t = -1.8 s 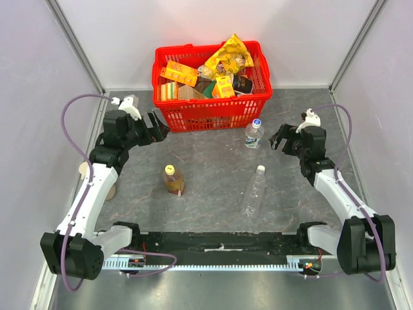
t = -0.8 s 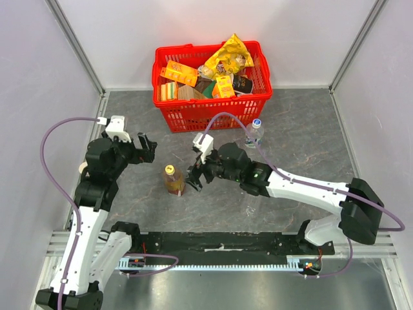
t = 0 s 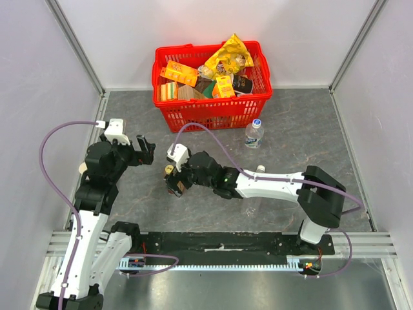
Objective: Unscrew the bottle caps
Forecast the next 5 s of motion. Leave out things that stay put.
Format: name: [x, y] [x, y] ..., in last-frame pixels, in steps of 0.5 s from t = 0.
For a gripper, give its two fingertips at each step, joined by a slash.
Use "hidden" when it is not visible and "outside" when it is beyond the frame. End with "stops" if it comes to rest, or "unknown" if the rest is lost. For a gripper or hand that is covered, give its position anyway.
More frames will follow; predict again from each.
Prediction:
amber tea bottle: [174, 182] [173, 179] [177, 171] [201, 137] [207, 133] [207, 133] [207, 133] [205, 135] [200, 142] [191, 158] [188, 165]
yellow bottle cap: [170, 170] [172, 164] [179, 154] [215, 119] [223, 115] [224, 115] [224, 116] [222, 118] [219, 126] [212, 141] [208, 148]
robot's left gripper: [131, 143]/[153, 144] [133, 143]/[155, 145] [140, 139]/[161, 144] [170, 136]/[183, 149] [192, 131]/[205, 149] [197, 134]/[211, 152] [196, 135]/[212, 151] [199, 138]/[210, 149] [195, 145]/[205, 157] [183, 163]/[194, 174] [180, 168]/[191, 179]
robot's right gripper: [166, 184]/[179, 165] [168, 184]/[177, 172] [173, 173]/[182, 164] [202, 133]/[212, 129] [207, 132]/[217, 129] [207, 133]/[216, 130] [205, 134]/[213, 132] [204, 134]/[213, 133] [209, 133]/[221, 129] [214, 134]/[227, 129] [211, 145]/[224, 140]

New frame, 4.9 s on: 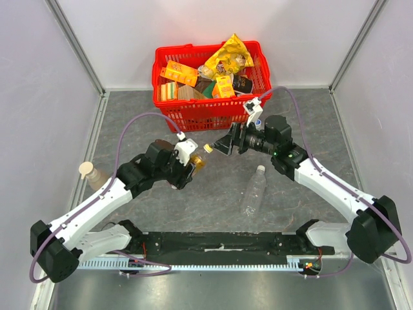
amber tea bottle: [188, 165] [188, 165] [188, 165] [188, 165] [189, 165] [196, 171] [203, 177] [204, 179] [201, 175] [190, 162] [185, 160]
yellow bottle cap: [208, 148] [208, 148] [208, 148] [208, 148] [208, 148] [213, 151] [218, 157] [221, 161] [219, 158] [209, 146] [202, 141]
robot's left gripper: [180, 168]/[191, 179] [180, 168]/[191, 178] [180, 168]/[191, 178] [179, 168]/[190, 178] [180, 169]/[191, 179] [190, 169]/[198, 182] [203, 187]/[204, 201] [205, 191]/[203, 205] [199, 176]/[204, 190] [182, 165]/[192, 176] [175, 163]/[187, 173]
robot's right gripper: [212, 144]/[224, 140] [207, 149]/[215, 147] [206, 146]/[209, 146] [206, 148]/[208, 147] [206, 149]/[208, 148] [211, 149]/[212, 146] [219, 167]/[218, 160] [222, 178]/[217, 157] [218, 159]/[221, 137] [210, 143]/[223, 134] [200, 145]/[209, 142]

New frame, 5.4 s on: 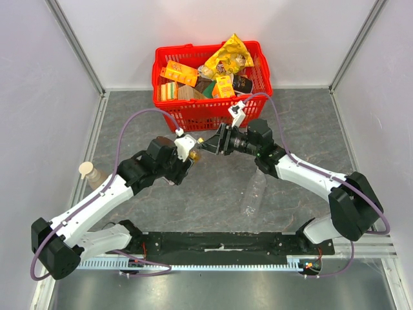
amber tea bottle: [185, 160] [185, 160] [185, 160] [185, 160] [186, 160] [195, 168] [202, 180] [203, 186] [204, 184] [201, 176] [185, 161]
yellow bottle cap: [201, 141] [201, 141] [202, 141] [202, 142] [203, 142] [210, 149] [218, 162] [219, 167] [219, 166] [215, 159] [200, 143]
robot's left gripper: [174, 163]/[186, 173] [175, 163]/[186, 173] [175, 164]/[187, 174] [175, 164]/[187, 174] [177, 164]/[189, 175] [188, 169]/[197, 182] [201, 184]/[203, 198] [207, 193]/[204, 207] [206, 186]/[205, 202] [197, 178]/[202, 192] [177, 164]/[188, 175]
robot's right gripper: [199, 146]/[206, 145] [198, 144]/[205, 144] [199, 141]/[204, 141] [200, 142]/[203, 142] [201, 143]/[203, 142] [207, 150]/[209, 146] [217, 165]/[216, 157] [220, 174]/[217, 165] [223, 185]/[215, 156] [220, 171]/[218, 144] [204, 147]/[215, 134]

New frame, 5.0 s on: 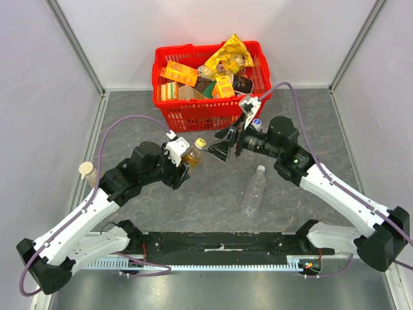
amber tea bottle: [186, 161] [179, 161] [177, 161] [177, 161] [177, 161] [183, 172] [191, 184] [197, 194] [197, 193] [196, 184] [190, 171]
yellow bottle cap: [201, 143] [193, 141] [192, 141] [192, 141] [192, 141] [198, 153] [207, 165] [215, 176] [216, 176] [214, 167] [206, 153]
robot's left gripper: [178, 164]/[189, 175] [168, 164]/[181, 173] [167, 164]/[180, 173] [168, 165]/[181, 174] [169, 166]/[182, 175] [176, 171]/[187, 182] [189, 186]/[194, 200] [199, 197]/[196, 212] [199, 195]/[197, 211] [197, 189]/[199, 204] [182, 172]/[191, 184]
robot's right gripper: [204, 147]/[215, 134] [196, 144]/[207, 140] [190, 141]/[197, 140] [191, 141]/[193, 140] [190, 142]/[193, 141] [194, 150]/[196, 146] [206, 168]/[205, 162] [216, 181]/[214, 172] [218, 186]/[212, 166] [221, 186]/[215, 156] [209, 158]/[217, 139]

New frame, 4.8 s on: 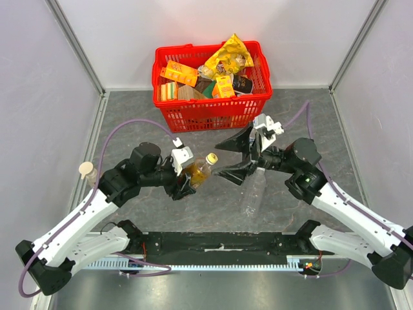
amber tea bottle: [195, 175] [181, 164] [175, 160] [174, 160] [174, 160] [177, 161] [186, 170] [197, 183] [200, 189] [200, 184] [192, 172]
yellow bottle cap: [212, 158] [196, 145] [190, 140] [189, 139] [189, 139] [192, 141] [199, 149] [210, 164] [214, 171] [214, 166] [206, 152]
robot's left gripper: [188, 177]/[195, 190] [172, 166]/[184, 176] [163, 163]/[177, 172] [164, 163]/[177, 172] [164, 163]/[177, 172] [167, 164]/[180, 173] [181, 169]/[191, 181] [199, 185]/[200, 201] [204, 190]/[202, 207] [203, 187]/[203, 203] [188, 173]/[196, 186]
robot's right gripper: [213, 169]/[215, 146] [200, 149]/[211, 139] [187, 144]/[196, 142] [185, 139]/[192, 138] [188, 139]/[189, 139] [190, 140]/[191, 140] [196, 148]/[196, 144] [209, 169]/[206, 162] [214, 176]/[209, 167] [219, 185]/[207, 157] [205, 156]/[208, 136]

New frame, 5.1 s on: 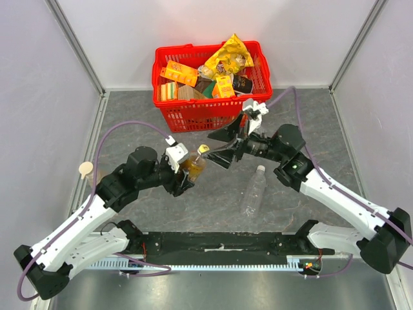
amber tea bottle: [190, 169] [181, 163] [181, 164] [182, 164] [184, 166] [189, 178] [195, 191] [194, 195] [185, 188] [183, 183] [183, 179]
yellow bottle cap: [204, 150] [194, 143] [195, 144] [195, 144] [196, 146] [203, 156] [211, 167] [213, 164] [207, 154] hidden hidden
robot's left gripper: [184, 171]/[194, 183] [172, 167]/[184, 177] [171, 166]/[184, 176] [172, 167]/[184, 176] [176, 168]/[188, 178] [190, 178]/[196, 192] [199, 194]/[199, 210] [201, 199]/[198, 215] [193, 186]/[194, 204] [186, 174]/[192, 192] [188, 175]/[193, 192]
robot's right gripper: [202, 153]/[208, 135] [193, 146]/[204, 140] [190, 143]/[195, 141] [190, 143]/[194, 142] [193, 146]/[195, 143] [200, 158]/[199, 152] [209, 172]/[205, 164] [210, 169]/[207, 161] [202, 156]/[204, 149] [196, 168]/[200, 163] [200, 173]/[205, 169]

